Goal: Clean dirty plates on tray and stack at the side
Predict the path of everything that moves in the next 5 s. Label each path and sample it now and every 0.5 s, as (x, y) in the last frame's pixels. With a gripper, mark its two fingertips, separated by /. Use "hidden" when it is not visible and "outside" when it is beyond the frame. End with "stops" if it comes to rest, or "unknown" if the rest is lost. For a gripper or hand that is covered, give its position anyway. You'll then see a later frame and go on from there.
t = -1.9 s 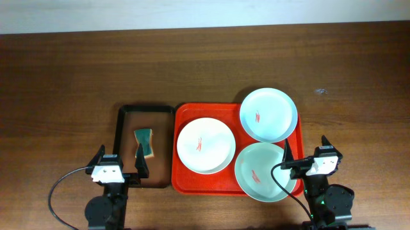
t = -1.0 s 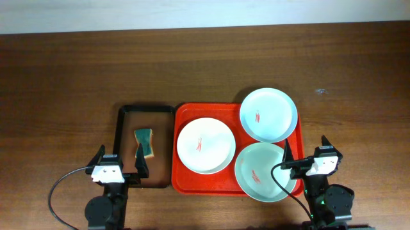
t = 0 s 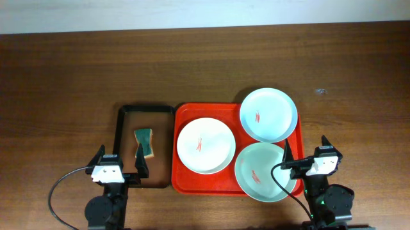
robot's left gripper: (105, 145)/(139, 145) (112, 144)/(145, 145) (100, 128)/(140, 135) (110, 103)/(145, 98) (137, 113)/(137, 113) (137, 114)/(137, 114) (135, 114)/(139, 113) (131, 115)/(143, 113) (130, 121)/(141, 119) (141, 135)/(152, 134) (142, 144)/(149, 143)
robot's right gripper: (287, 140)/(321, 137) (287, 140)/(321, 137) (296, 136)/(333, 130) (247, 107)/(267, 105) (243, 123)/(250, 124) (235, 137)/(240, 138) (231, 141)/(236, 141) (232, 141)/(237, 142) (234, 143)/(234, 143) stops

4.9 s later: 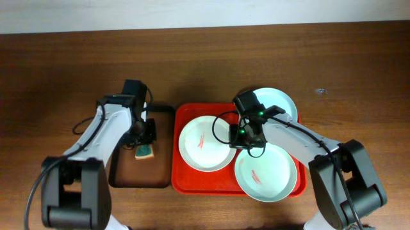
green and yellow sponge: (143, 143) (144, 144) (148, 137) (151, 140) (152, 145) (152, 143) (167, 137) (192, 130) (196, 132) (194, 136) (193, 137)
robot's left gripper: (140, 142)/(149, 140) (141, 143)/(146, 142) (142, 131)/(142, 131) (147, 143)/(157, 143) (148, 143)/(156, 143) (153, 145)/(153, 145) (157, 124)/(157, 124) (198, 129)/(198, 129) (197, 131)/(197, 131) (193, 133)/(193, 133) (203, 128)/(203, 128)
robot's right gripper: (235, 144)/(235, 144) (235, 144)/(235, 144) (234, 145)/(234, 145) (233, 143)/(233, 143) (233, 143)/(233, 143) (233, 143)/(233, 143) (229, 143)/(229, 143) (229, 143)/(229, 143) (226, 142)/(232, 143) (229, 143)/(230, 143) (230, 143)/(230, 143)

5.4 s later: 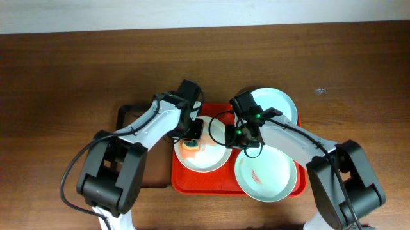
white plate: (203, 144) (203, 144) (203, 144) (203, 144) (203, 144) (204, 140) (206, 128) (161, 113) (147, 96) (145, 78) (196, 89)
green and yellow sponge: (193, 136) (191, 137) (188, 135) (172, 144) (154, 155) (148, 159) stops
robot's left gripper: (194, 139)/(194, 139) (191, 137)/(191, 137) (190, 131)/(190, 131) (193, 135)/(193, 135) (140, 161)/(157, 160) (97, 132)/(134, 123) stops
robot's right gripper: (230, 143)/(230, 143) (230, 143)/(230, 143) (230, 143)/(230, 143) (230, 143)/(230, 143) (230, 143)/(230, 143) (230, 144)/(231, 144) (236, 126)/(236, 126) (191, 108)/(191, 108) (173, 76)/(173, 76) (167, 66)/(167, 66) (215, 81)/(215, 81)

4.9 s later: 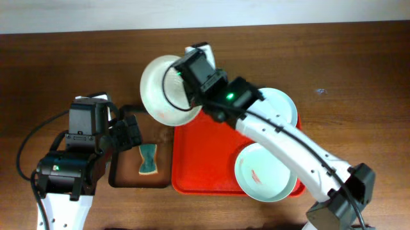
white plate: (172, 91) (291, 84) (328, 123) (330, 126) stops
pale green plate: (265, 172) (265, 172) (265, 172) (265, 172) (265, 172) (265, 172) (260, 158) (242, 155) (224, 152) (218, 150) (217, 151)
light blue plate: (268, 115) (268, 115) (268, 115) (268, 115) (268, 115) (268, 115) (271, 98) stops
robot's left gripper: (97, 132)/(134, 123) (97, 132)/(134, 123) (97, 132)/(134, 123) (97, 132)/(134, 123) (97, 132)/(134, 124) (97, 133)/(134, 124) (97, 133)/(134, 124) (97, 133)/(134, 124) (97, 133)/(134, 124) (93, 125)/(130, 115) (134, 158)/(148, 155)
robot's right gripper: (200, 80)/(200, 80) (324, 84)/(324, 84) (354, 142)/(355, 143) (350, 145)/(351, 145) (328, 142)/(334, 148) (290, 167)/(299, 171) (287, 172)/(287, 172) (232, 155)/(246, 159) (241, 152)/(248, 153) (245, 152)/(245, 152) (243, 152)/(243, 152)

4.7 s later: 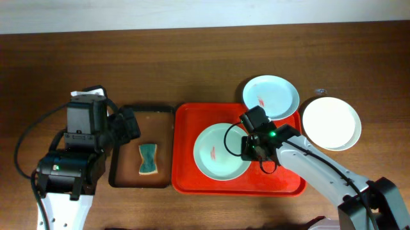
pale green plate: (222, 151) (213, 151) (213, 151) (213, 151) (211, 149) (209, 146) stops
green and yellow sponge: (148, 159) (148, 159) (148, 157) (148, 154) (169, 150) (193, 142) (194, 137) (196, 137) (200, 137) (205, 141) (172, 138)
robot's left gripper: (92, 124)/(130, 115) (142, 157)/(150, 155) (142, 153)/(142, 153) (147, 154)/(147, 154) (152, 134)/(152, 134) (191, 141)/(191, 141) (197, 139)/(197, 139) (207, 145)/(207, 145) (203, 139)/(203, 139) (195, 143)/(195, 143) (193, 126)/(193, 126)
robot's right gripper: (251, 151)/(251, 151) (241, 151)/(242, 151) (240, 152)/(241, 152) (240, 153)/(242, 153) (232, 152)/(233, 152) (236, 150)/(237, 150) stops

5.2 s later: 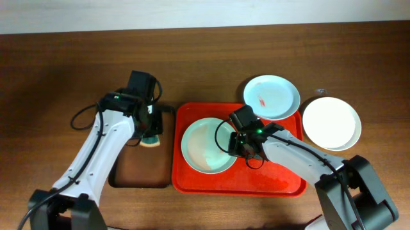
pale green plate: (209, 146) (210, 146) (210, 146) (210, 146) (210, 146) (181, 128) (163, 105) (156, 90) (152, 82) (212, 97) (272, 111)
green and yellow sponge: (150, 133) (165, 149) (141, 148) stops
robot's left gripper: (152, 130)/(152, 130) (169, 150)/(169, 150) (142, 147)/(142, 147) (109, 128)/(137, 116) stops
robot's right gripper: (237, 150)/(238, 150) (237, 150)/(238, 150) (237, 150)/(238, 150) (234, 150)/(241, 151) (238, 150)/(238, 150) (214, 118)/(214, 118) (190, 99)/(190, 99) (175, 83)/(175, 83) (175, 78)/(175, 78) (228, 79)/(228, 79) (362, 125)/(362, 125)

